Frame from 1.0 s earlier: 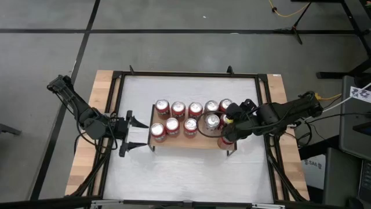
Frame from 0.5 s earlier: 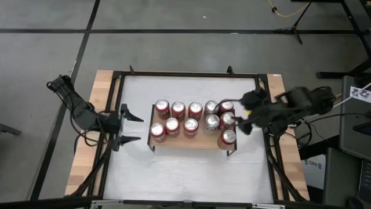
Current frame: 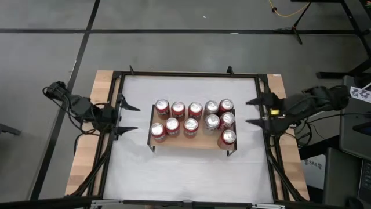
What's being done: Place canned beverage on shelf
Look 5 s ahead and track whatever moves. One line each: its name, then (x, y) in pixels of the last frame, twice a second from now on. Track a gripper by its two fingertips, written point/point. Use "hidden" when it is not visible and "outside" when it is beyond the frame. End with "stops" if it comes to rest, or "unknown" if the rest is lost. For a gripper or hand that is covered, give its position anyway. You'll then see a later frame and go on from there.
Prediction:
robot's left gripper: (141, 111)/(138, 128) (136, 105)/(135, 119) (140, 108)/(138, 123) (145, 113)/(143, 127) (145, 111)/(143, 125) (145, 111)/(144, 125) stops
robot's right gripper: (245, 119)/(246, 103) (258, 122)/(253, 108) (249, 135)/(243, 119) (245, 139)/(239, 123) (239, 140)/(235, 123) (235, 133)/(232, 117) stops

